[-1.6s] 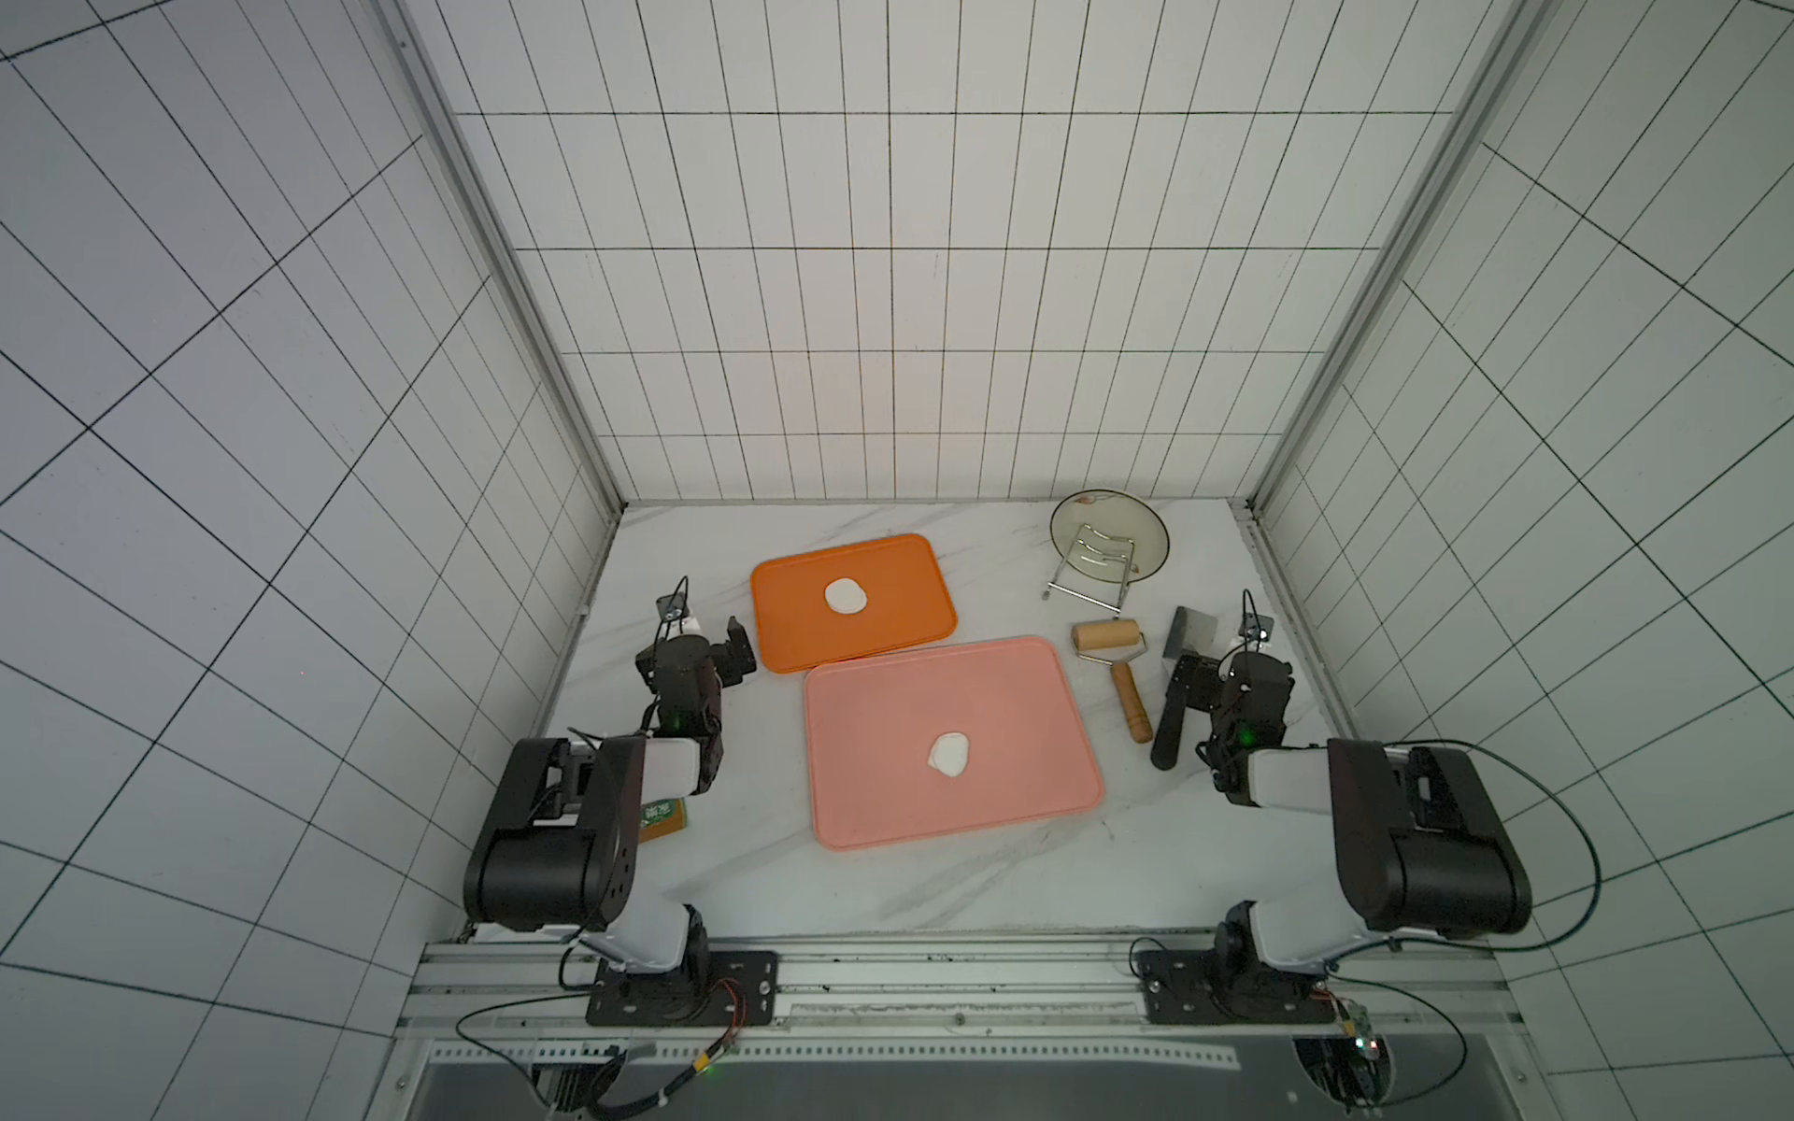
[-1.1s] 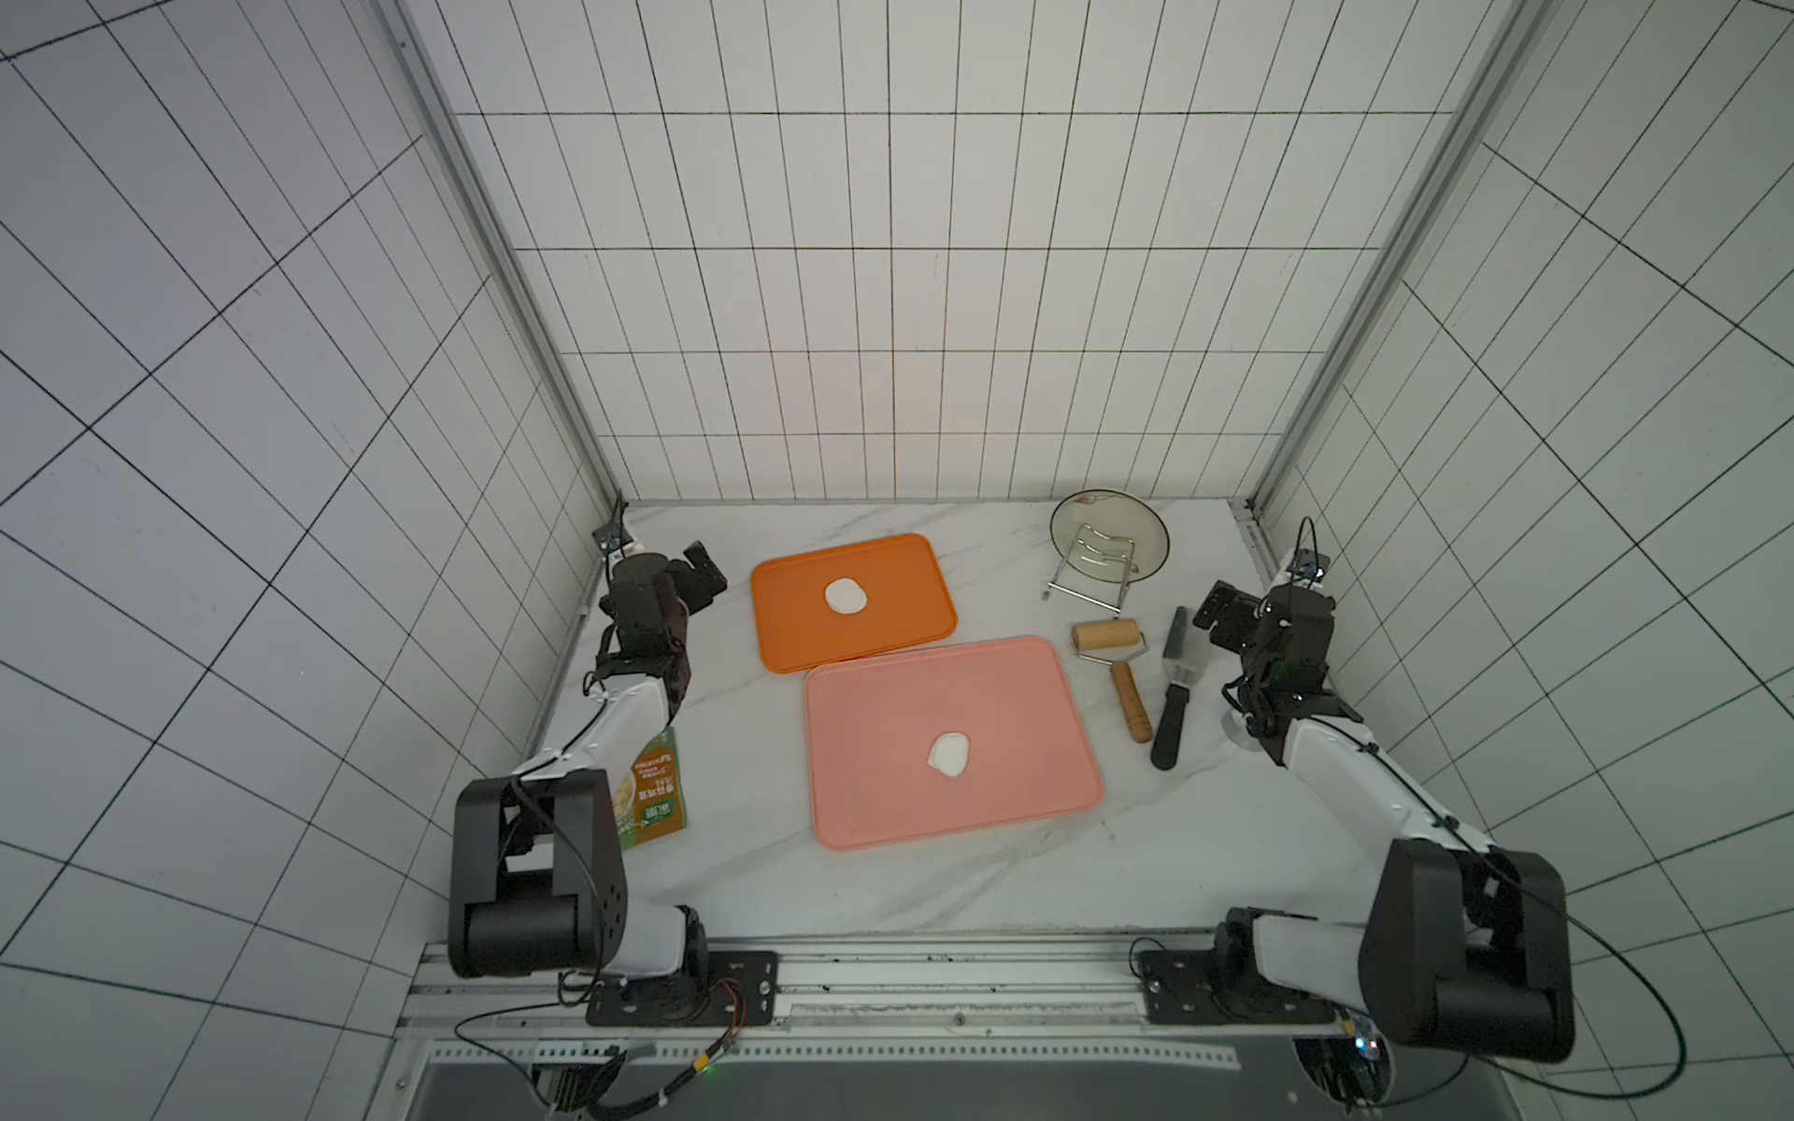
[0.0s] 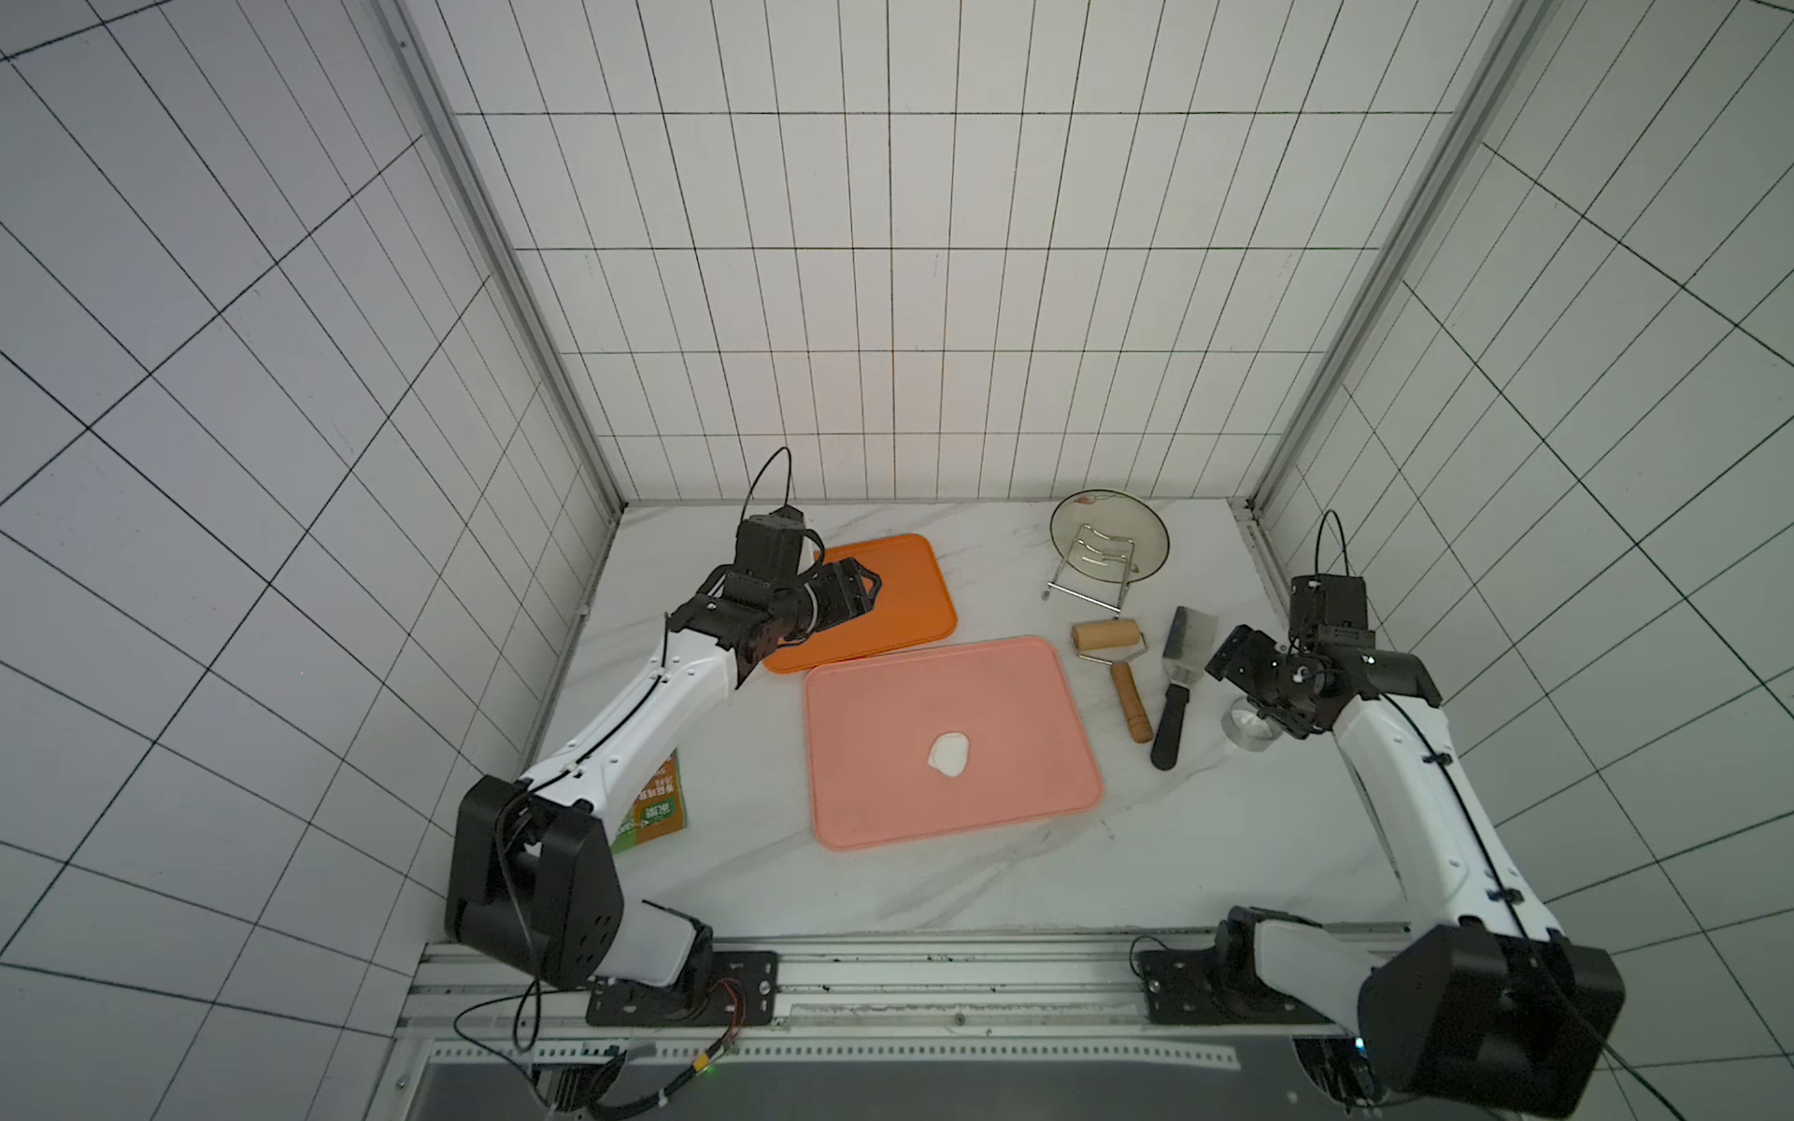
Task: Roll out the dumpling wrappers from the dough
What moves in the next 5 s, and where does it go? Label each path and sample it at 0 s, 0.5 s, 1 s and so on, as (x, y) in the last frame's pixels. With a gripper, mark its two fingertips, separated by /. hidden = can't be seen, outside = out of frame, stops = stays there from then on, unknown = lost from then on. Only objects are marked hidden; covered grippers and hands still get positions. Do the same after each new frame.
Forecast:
wooden dough roller: (1118, 667) (1118, 667) (1118, 667) (1118, 667) (1117, 667) (1116, 667) (1118, 667) (1118, 667) (1130, 661) (1088, 642) (1020, 631)
robot's left gripper: (833, 600)/(875, 582) (903, 661)/(950, 657) (919, 681)/(967, 683) (916, 680)/(964, 682) (898, 683)/(947, 683) (892, 686)/(941, 685) (886, 684)/(934, 682) (885, 683)/(933, 680) (875, 671)/(922, 666) (928, 633)/(973, 630) (973, 627)/(1010, 623)
robot's right gripper: (1216, 660)/(1269, 700) (1173, 700)/(1223, 730) (1154, 705)/(1200, 730) (1129, 690)/(1169, 709) (1111, 695)/(1145, 708) (1106, 700)/(1127, 706) (1106, 700)/(1126, 705) (1107, 699)/(1125, 704) (1117, 693)/(1136, 698) (1080, 679)/(1099, 678) (1020, 669)/(1038, 663)

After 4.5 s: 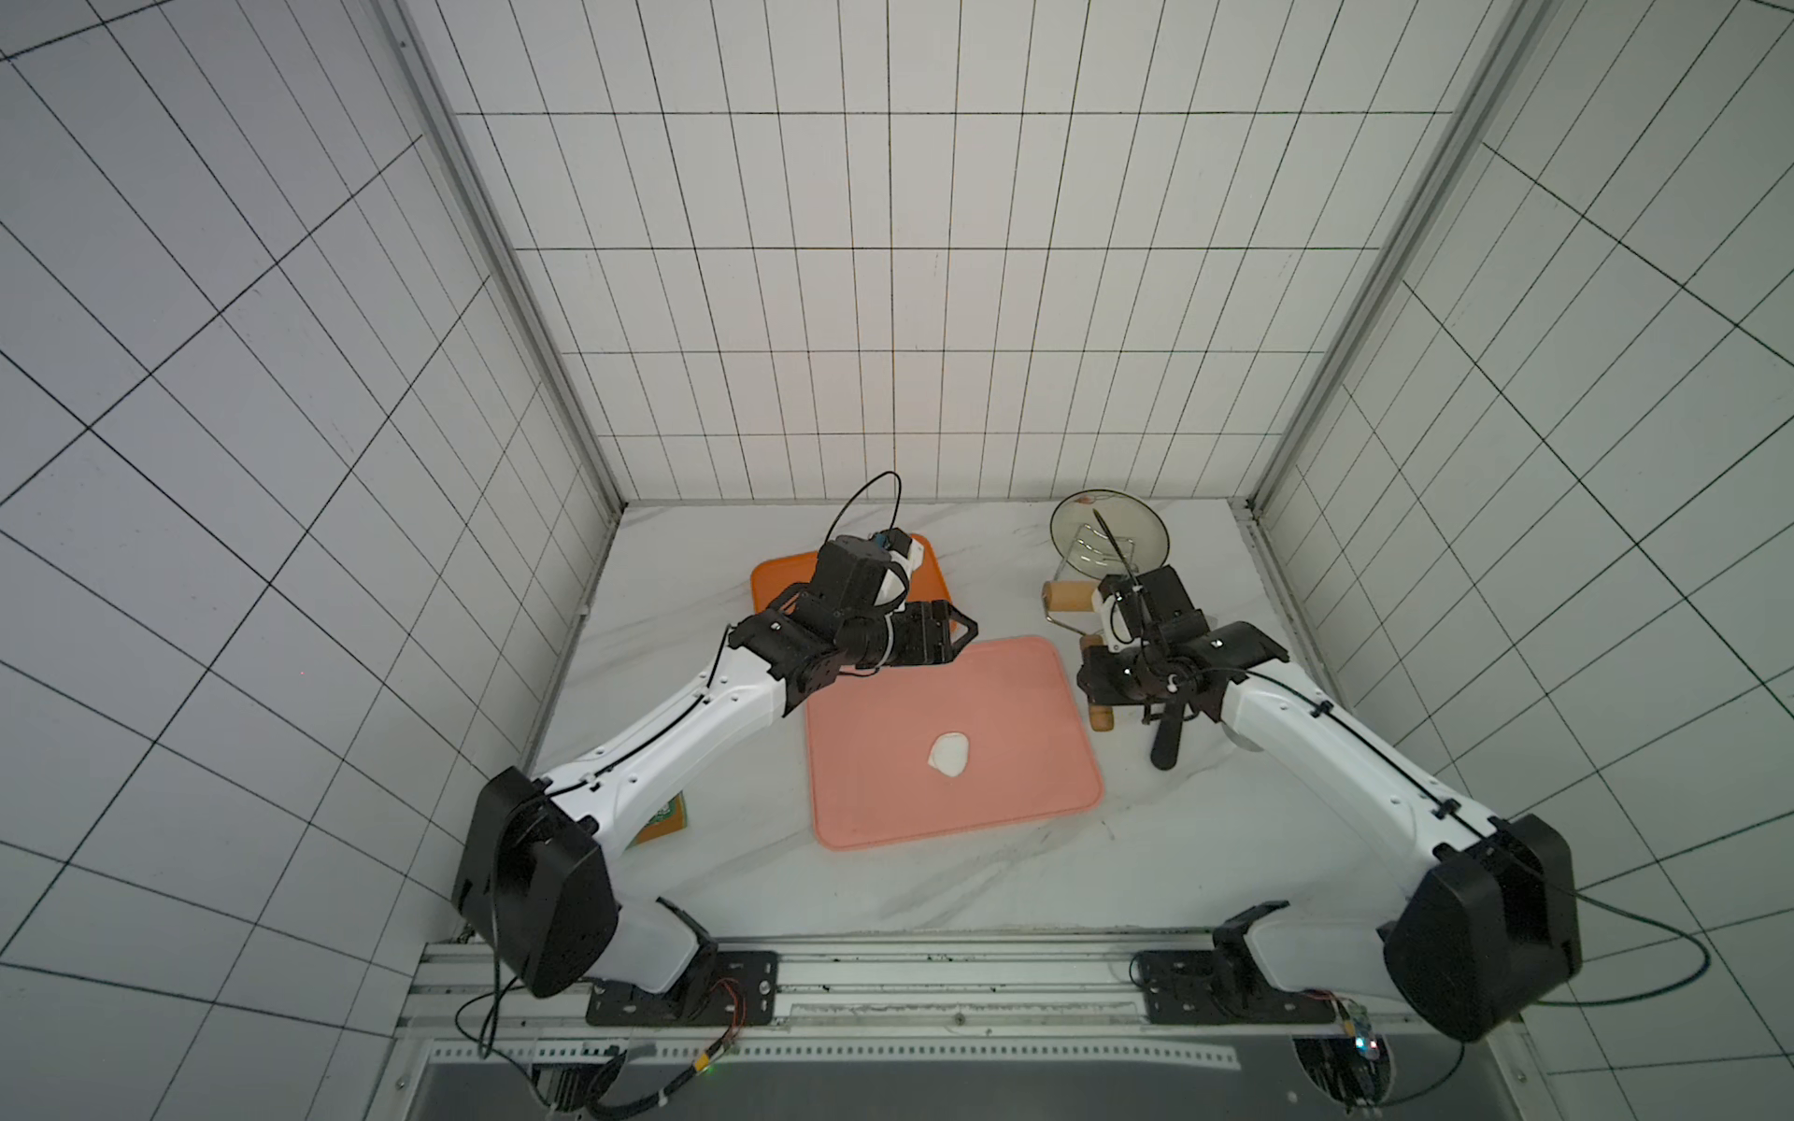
wooden dough roller: (1088, 642) (1020, 631) (1001, 605) (1004, 600) (1004, 600) (1004, 609) (981, 603) (947, 582) (936, 550) (927, 516) (918, 492)
robot's left gripper: (928, 633)/(972, 630) (973, 627)/(1010, 623) (982, 622)/(1016, 616) (999, 606)/(1015, 604) (1002, 607)/(1020, 605) (1006, 609)/(1018, 607) (987, 621)/(999, 618) (948, 591)/(957, 583) (938, 552)/(946, 544) (928, 523)/(935, 518) (926, 499)/(931, 493)
robot's right gripper: (1080, 679)/(1099, 678) (1020, 669)/(1038, 663) (997, 649)/(1014, 643) (994, 645)/(1011, 637) (995, 648)/(1012, 640) (998, 649)/(1016, 640) (991, 651)/(1028, 632) (999, 660)/(1044, 637) (1007, 609)/(1041, 601) (1013, 530)/(1017, 549) (1003, 514)/(994, 537)

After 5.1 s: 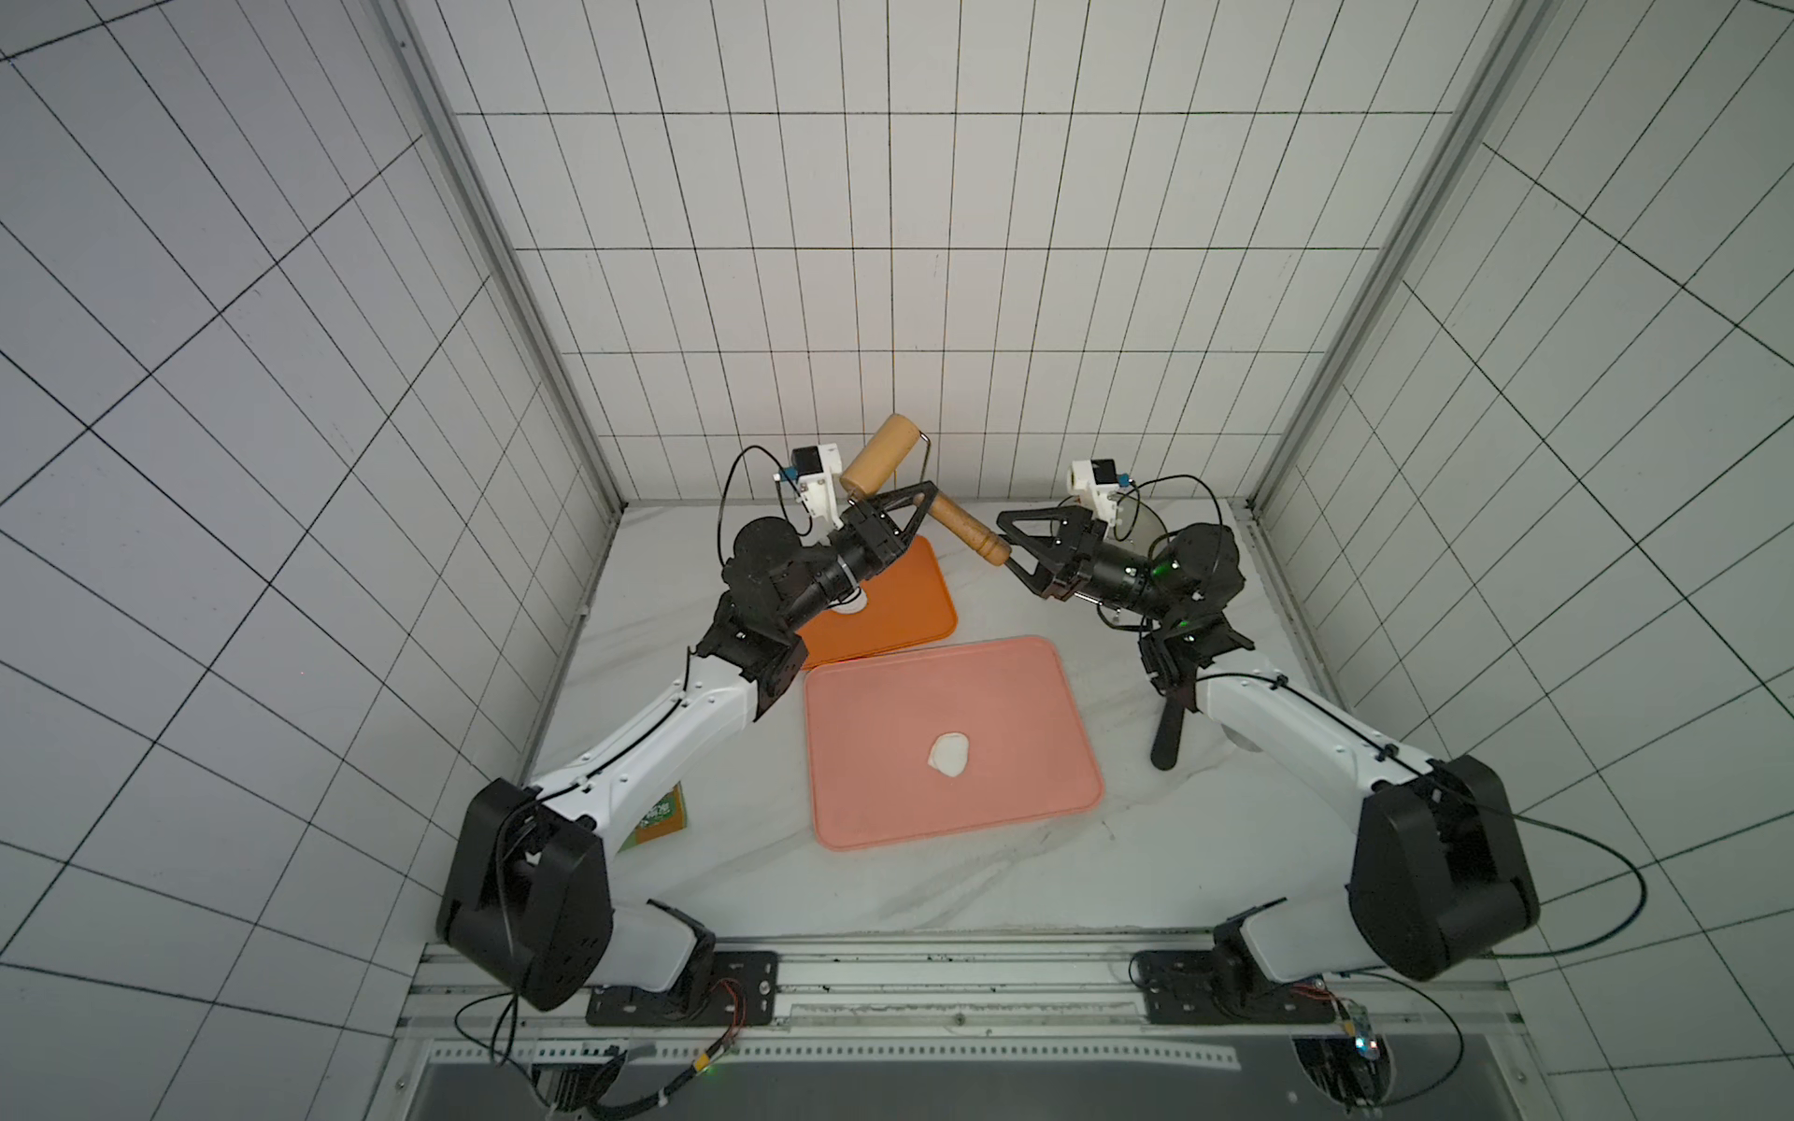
wooden dough roller: (917, 488) (928, 490) (928, 488) (922, 493) (925, 496) (928, 500) (961, 537) (1022, 603) (1046, 659) (1005, 691) (986, 707)
robot's left gripper: (925, 495)/(930, 488) (935, 495)/(940, 489) (937, 494)/(943, 488) (934, 498)/(939, 492) (935, 501)/(941, 495) (935, 503)/(940, 496) (912, 541)/(932, 521) (828, 601)/(862, 579) (799, 695)/(828, 681) (801, 743)/(817, 736) (803, 763)/(813, 759)
robot's right gripper: (999, 515)/(988, 537) (984, 517)/(973, 534) (980, 518)/(974, 529) (980, 514)/(974, 526) (979, 515)/(973, 527) (978, 516)/(974, 525) (1000, 529)/(1000, 540) (1057, 606)/(1069, 616) (1064, 643)/(1080, 648) (1021, 663)/(1039, 664) (998, 682)/(1015, 681)

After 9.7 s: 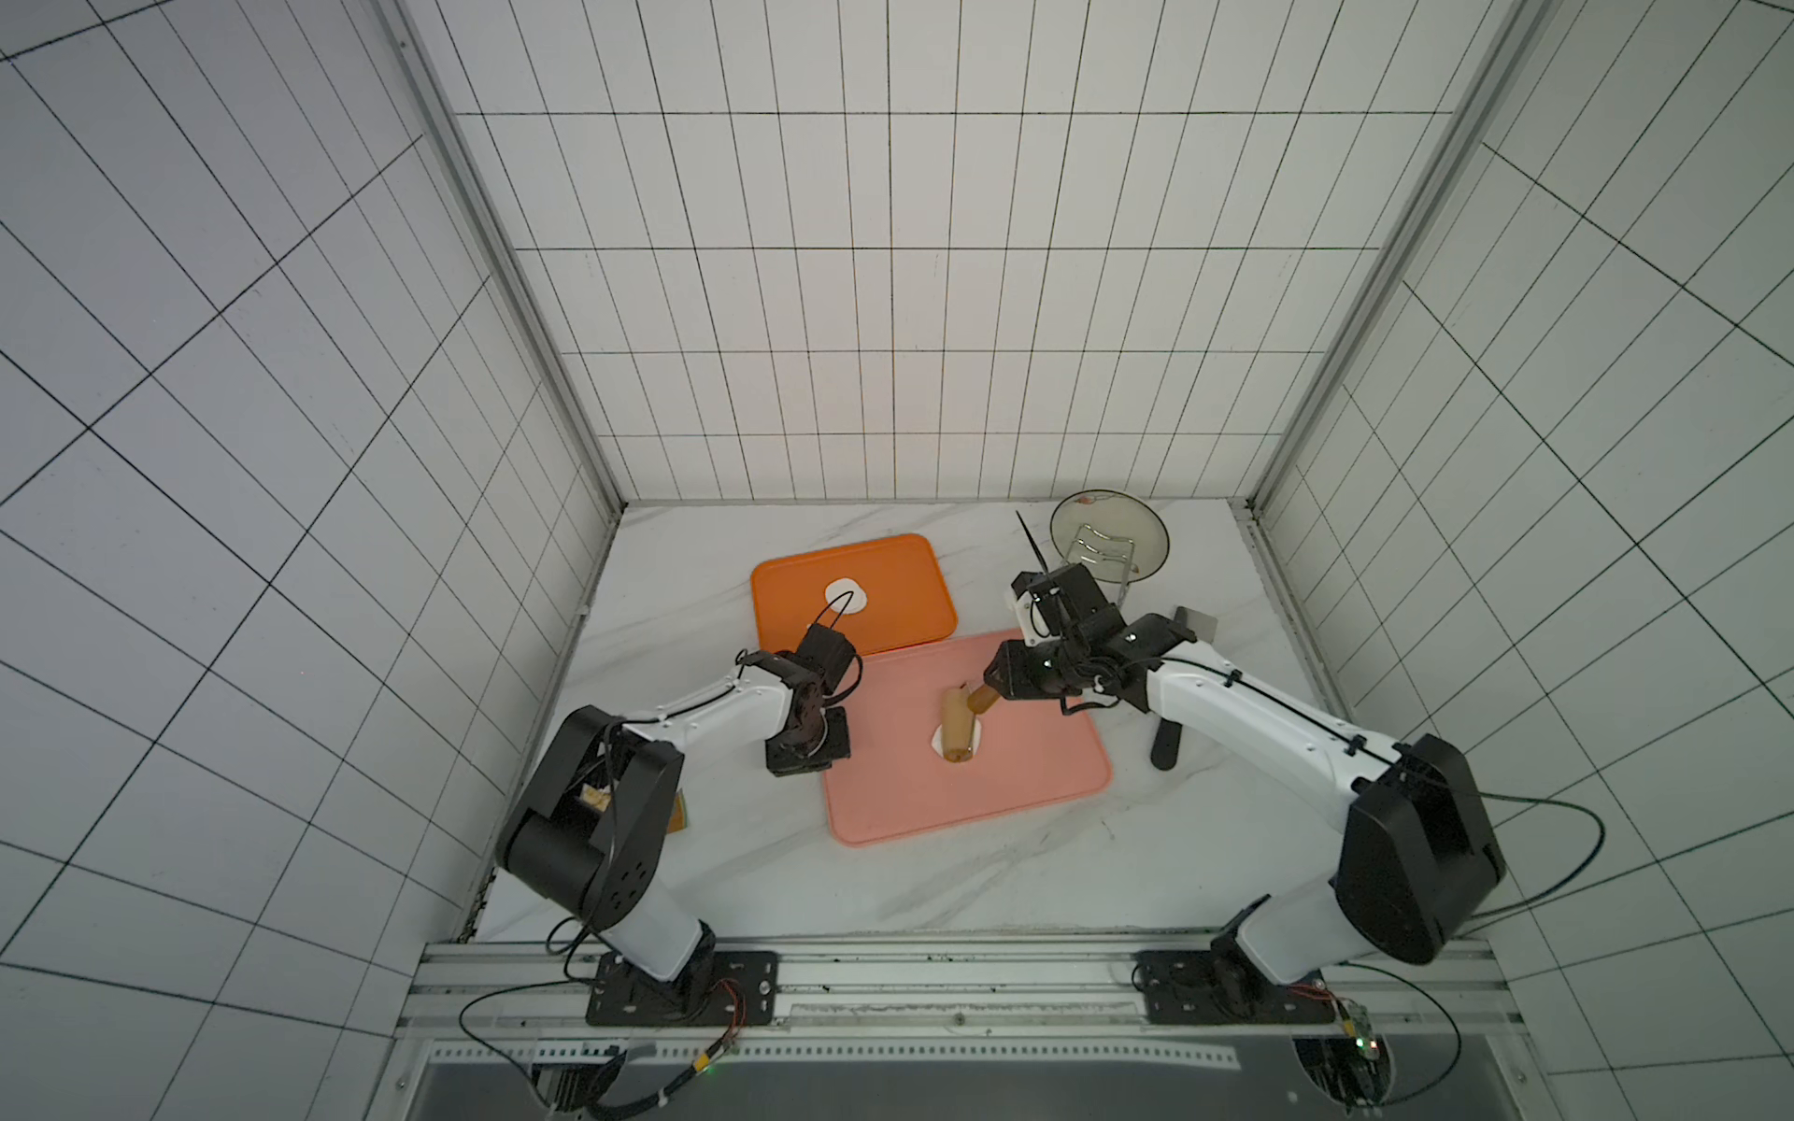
wooden dough roller: (973, 712) (985, 711) (997, 710) (1019, 708) (1006, 697) (992, 687) (978, 705) (971, 709) (976, 709) (993, 709) (998, 709)
robot's right gripper: (989, 682)/(1006, 682) (980, 680)/(997, 681) (1021, 679)/(1039, 681) (1037, 684)/(1056, 685) (1037, 681)/(1057, 680) (1004, 651)/(1022, 649) (991, 677)/(1008, 676) (975, 679)/(991, 678) (1008, 678)/(1025, 678) (1019, 679)/(1036, 680) (1024, 679)/(1041, 680)

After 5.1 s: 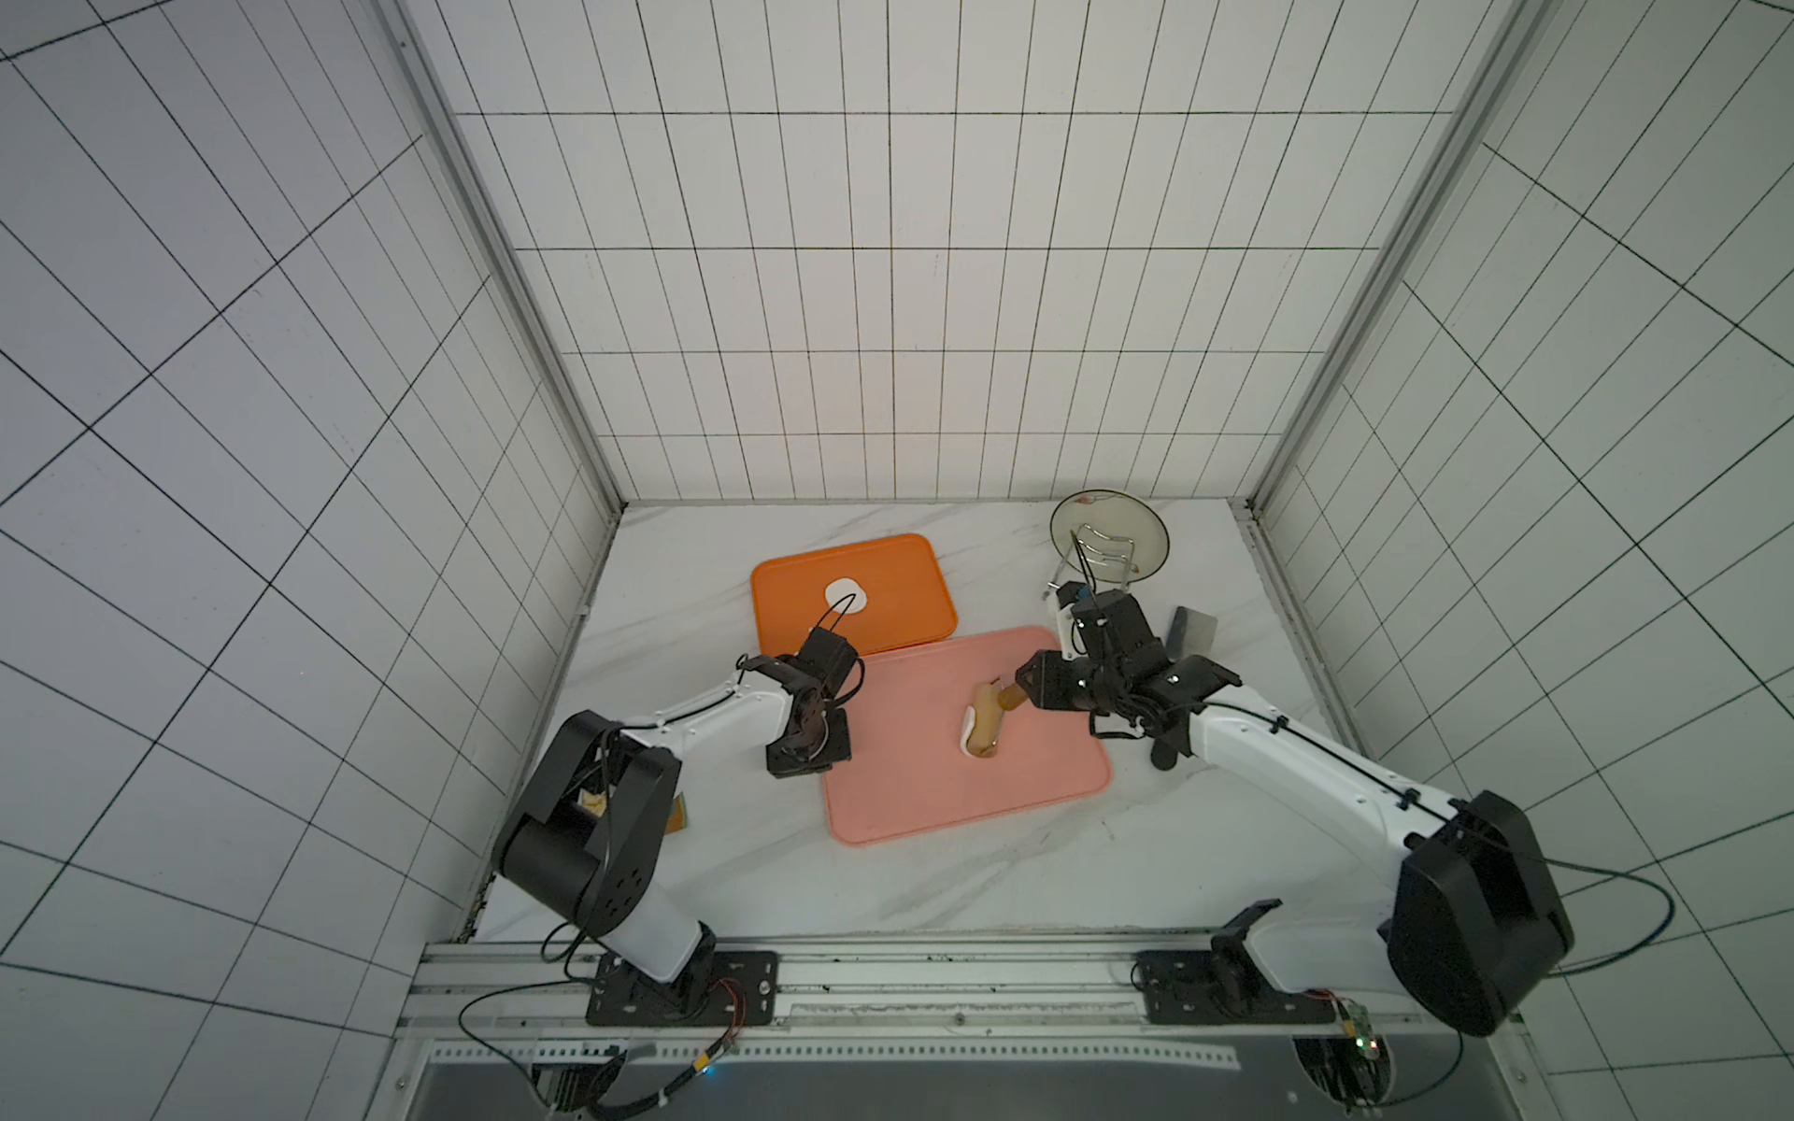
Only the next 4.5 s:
wooden dough roller: (998, 709) (1004, 709) (1011, 704) (1037, 703) (1020, 688) (988, 700) (967, 703) (960, 701) (956, 701) (1001, 703)
robot's right gripper: (1025, 679)/(1042, 680) (1028, 678)/(1046, 679) (1033, 675)/(1051, 676) (1047, 671)/(1066, 672) (1033, 647)/(1051, 646) (996, 663)/(1013, 663) (986, 672)/(1003, 672) (983, 675)/(999, 675) (965, 676)/(980, 675) (1037, 677)/(1054, 679)

